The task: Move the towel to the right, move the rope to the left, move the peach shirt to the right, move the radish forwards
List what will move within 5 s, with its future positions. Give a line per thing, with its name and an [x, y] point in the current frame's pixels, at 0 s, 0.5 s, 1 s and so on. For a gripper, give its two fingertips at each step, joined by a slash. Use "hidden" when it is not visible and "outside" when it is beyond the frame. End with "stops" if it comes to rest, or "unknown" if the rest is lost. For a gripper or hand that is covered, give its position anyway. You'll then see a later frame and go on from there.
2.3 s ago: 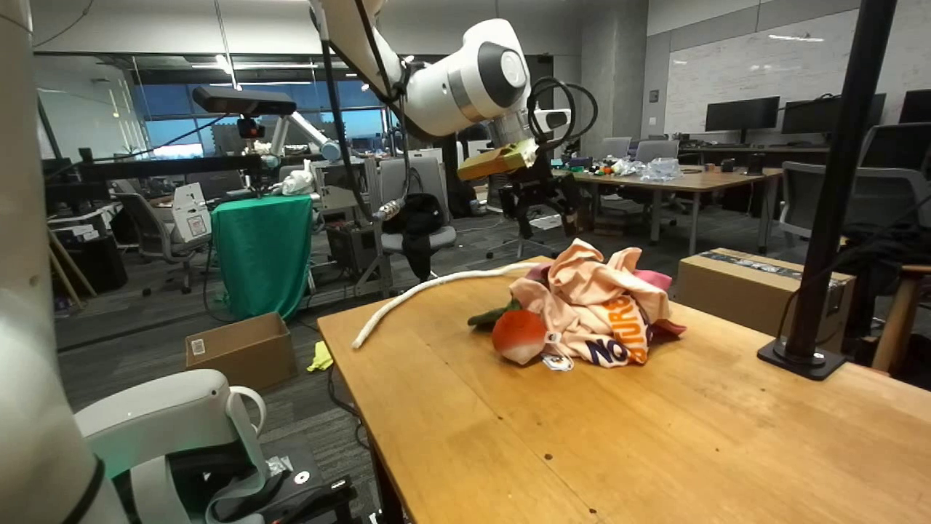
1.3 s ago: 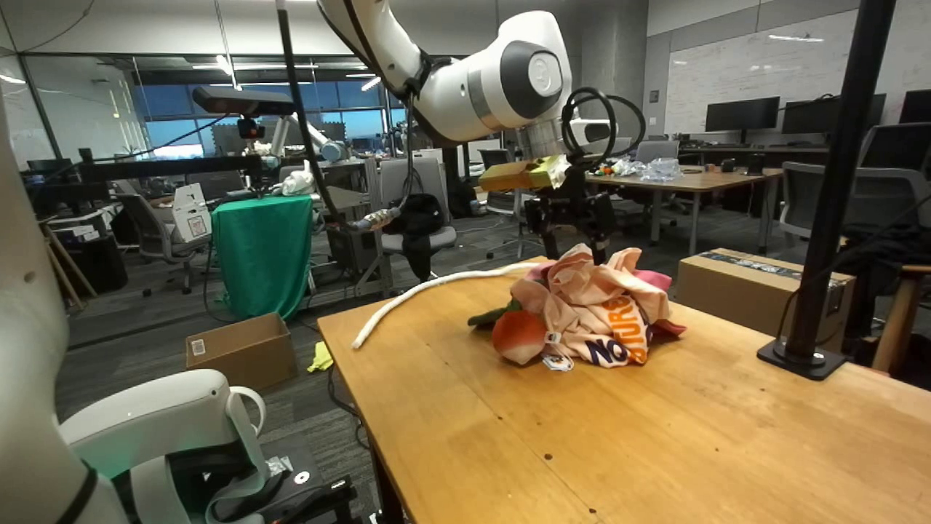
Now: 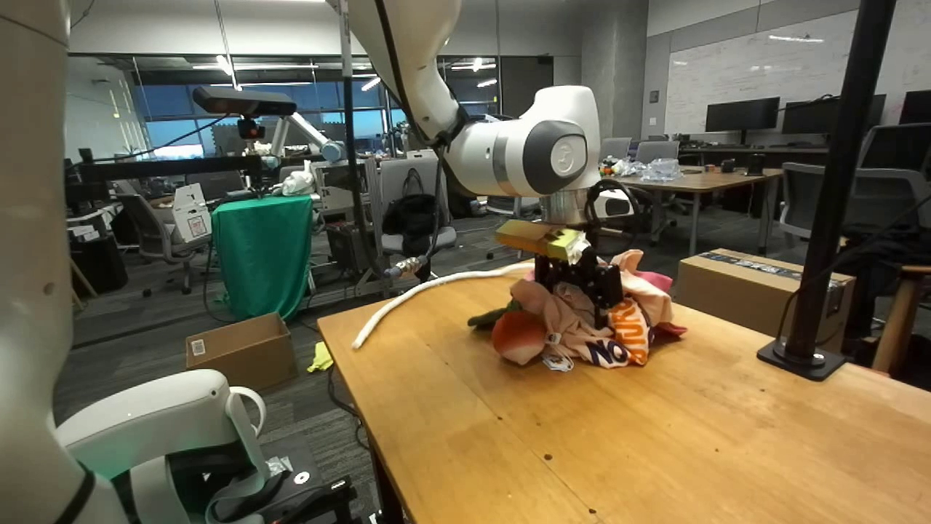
peach shirt with lettering: [595, 311] [604, 314] [612, 316] [660, 315] [708, 307] [786, 283] [849, 316] [858, 380] [852, 422] stops
gripper: [599, 325]/[556, 309] [604, 333]/[574, 321] [605, 326]/[598, 323] [647, 302]/[640, 300] [699, 280]/[689, 279] [780, 233]/[768, 233] [902, 222]/[885, 222] outside/[918, 237] outside/[833, 251] [726, 273]/[651, 252] [603, 298]/[538, 276]

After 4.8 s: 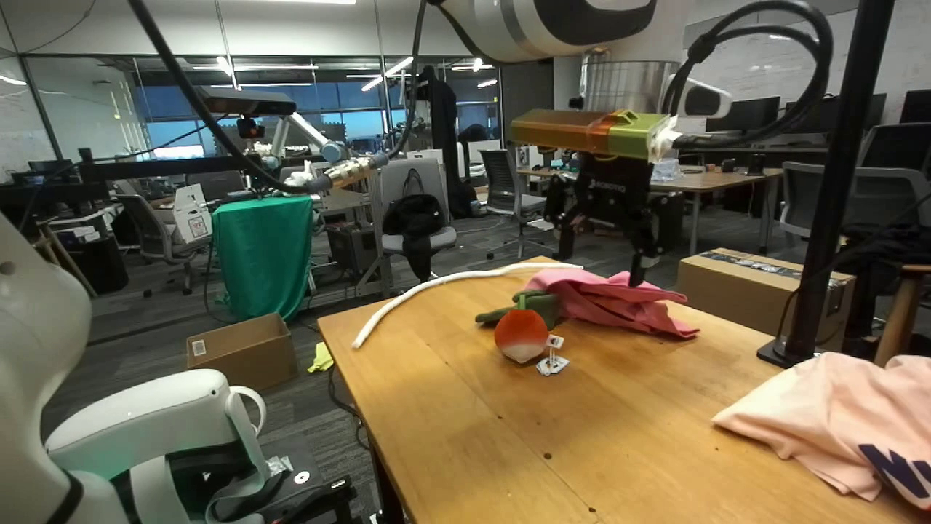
red plush radish with green leaves: [521, 326] [521, 326] [521, 326] [521, 326] [521, 328] [518, 331] [514, 342] [514, 365] [495, 381] [467, 384] [464, 389]
gripper: [638, 285]/[571, 262] [583, 312]/[519, 301] [561, 318]/[504, 317] [552, 321]/[497, 318] [550, 334]/[496, 329] [531, 346]/[503, 340] [515, 353]/[504, 350] [524, 383]/[512, 378] [502, 400]/[490, 393] [473, 401]/[446, 383] [481, 379]/[424, 340]

